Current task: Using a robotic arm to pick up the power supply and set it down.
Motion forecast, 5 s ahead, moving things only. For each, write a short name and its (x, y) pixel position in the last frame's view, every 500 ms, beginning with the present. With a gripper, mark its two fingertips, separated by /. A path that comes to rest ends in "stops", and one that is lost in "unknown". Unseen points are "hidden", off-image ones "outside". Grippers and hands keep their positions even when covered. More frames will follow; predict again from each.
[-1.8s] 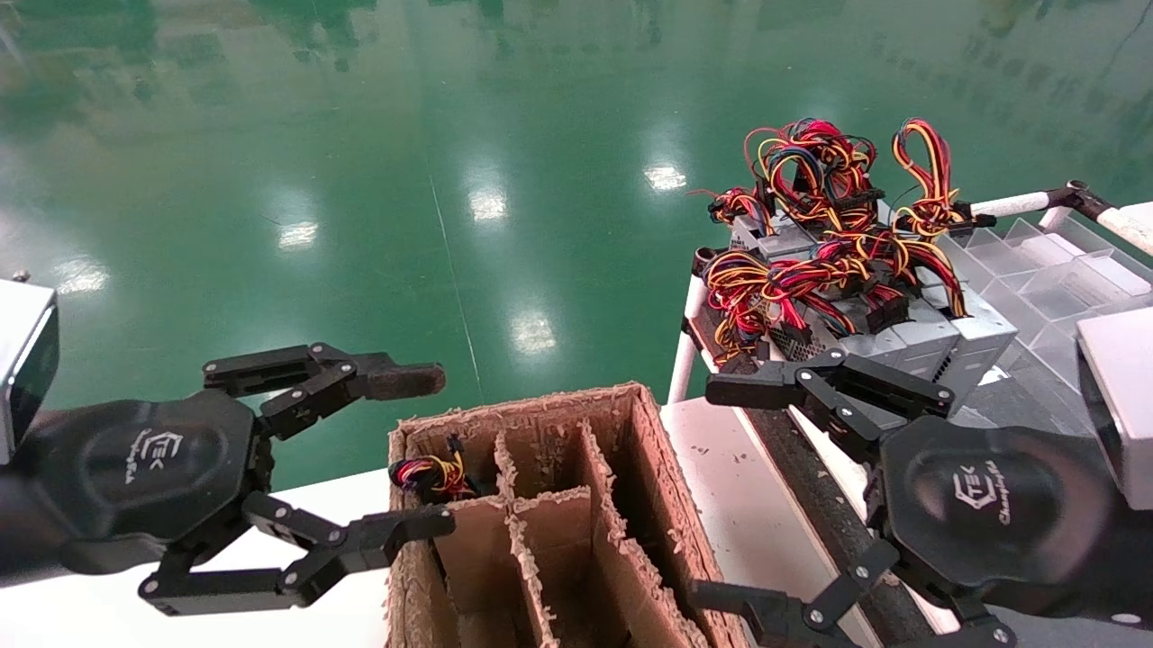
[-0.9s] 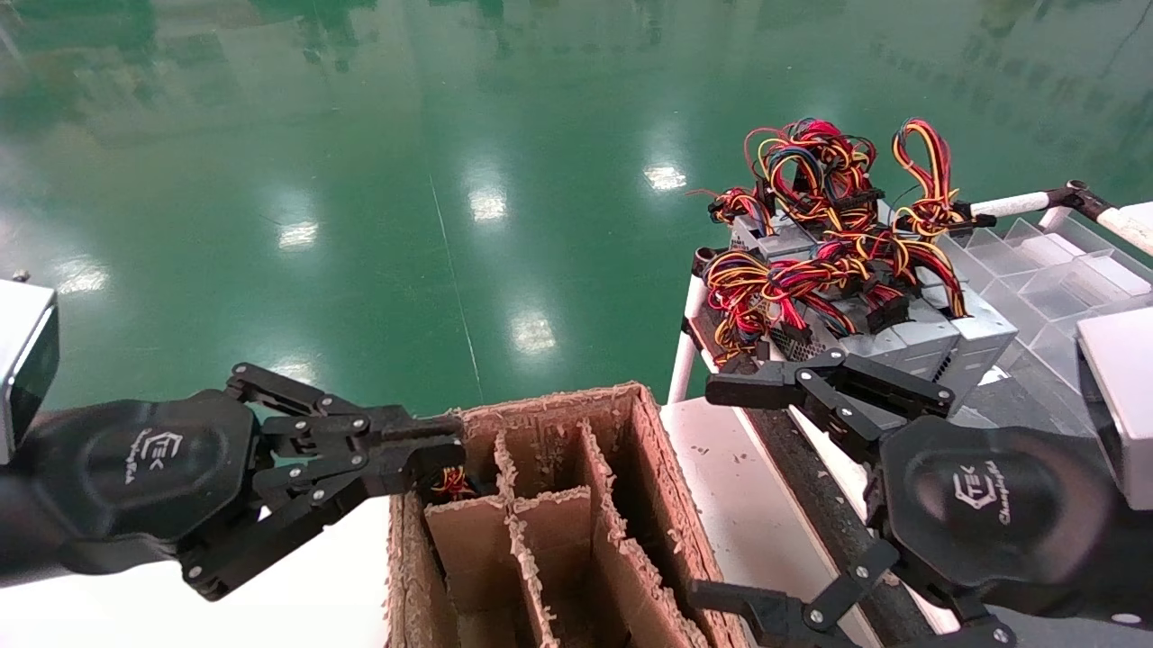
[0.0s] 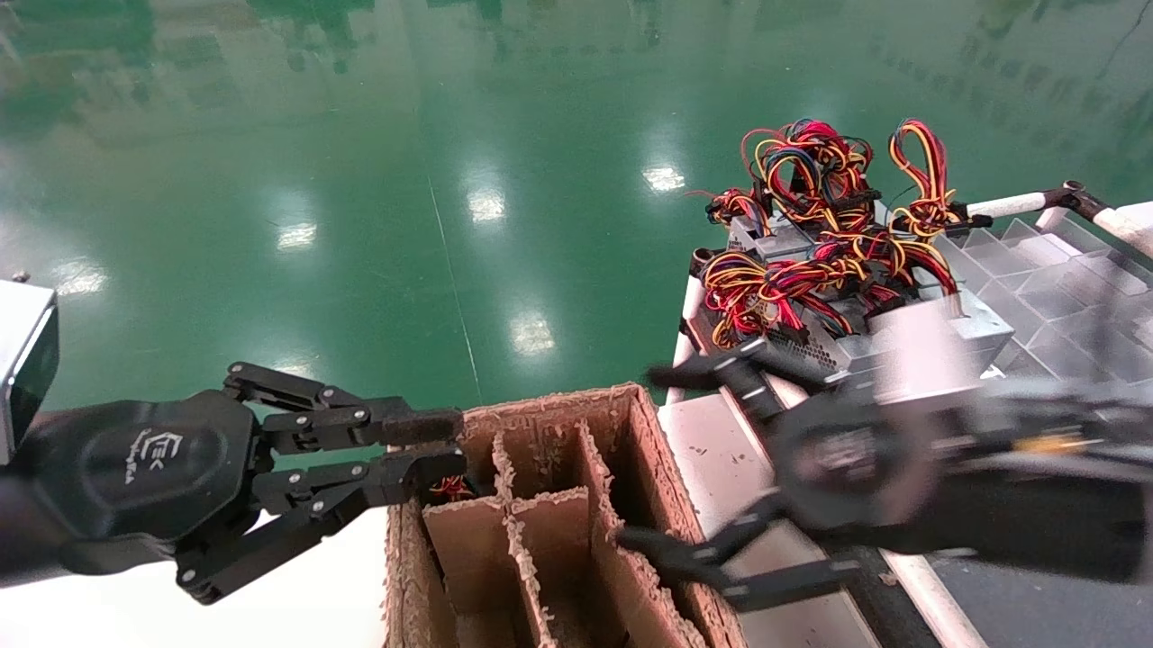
grey power supply with coloured wires: (461, 515) (461, 515) (461, 515) (461, 515) (461, 515) (461, 515) (461, 515) (464, 508) (468, 502) (492, 423) (688, 335)
robot's left gripper: (338, 424)/(340, 407) (331, 448)/(336, 385) (309, 485)/(321, 357) (293, 504)/(310, 346) stops
robot's right gripper: (572, 571)/(597, 440) (511, 573)/(543, 454) (490, 564)/(525, 456) (407, 561)/(450, 468) (368, 534)/(412, 454) (359, 536)/(402, 460) (363, 523)/(393, 470) (373, 499)/(385, 478) (382, 440)/(388, 429) (447, 281)/(454, 272) (656, 151)/(663, 142)

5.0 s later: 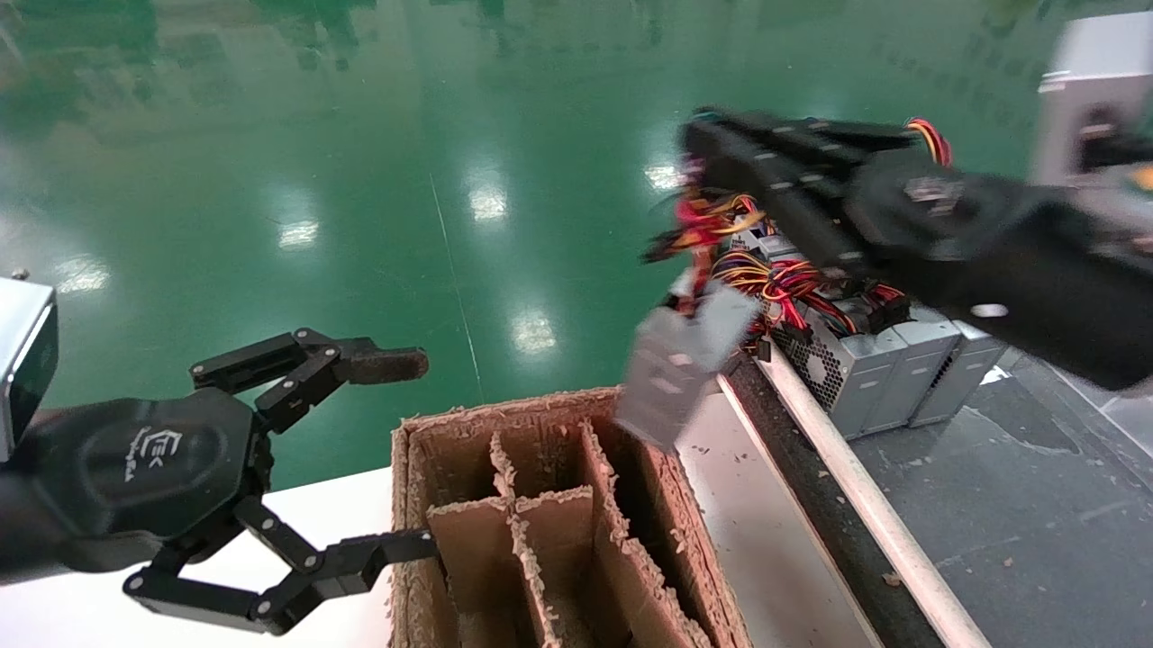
grey power supply with coloured wires: (688, 335) (874, 346) (887, 362) (901, 379) (906, 387) stops
robot's right gripper: (656, 151)/(663, 142) (922, 139)/(930, 130) (1047, 190)/(1056, 182) (958, 221)/(966, 216) (901, 229)/(909, 224) (907, 210)/(926, 194) (904, 177)/(947, 136) (841, 233)/(888, 165) (774, 320)/(811, 228) (715, 441)/(739, 318) (671, 591)/(683, 425)

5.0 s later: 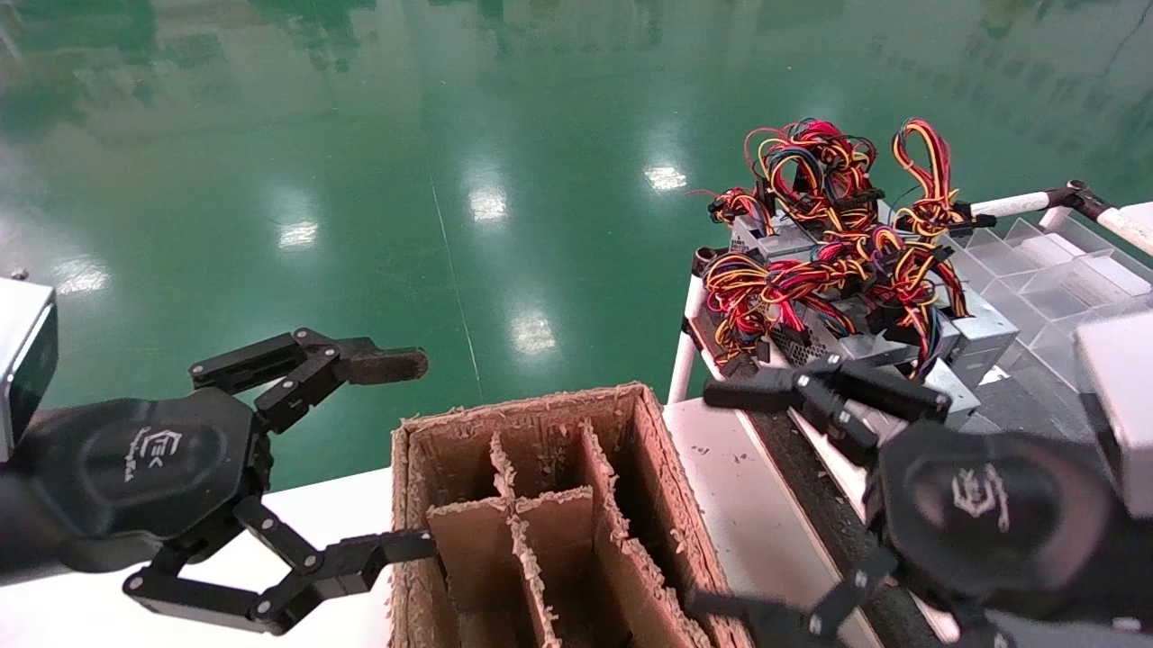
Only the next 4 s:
robot's right gripper: (671, 591)/(683, 425) (666, 620)/(675, 446) (668, 609)/(678, 438) stops

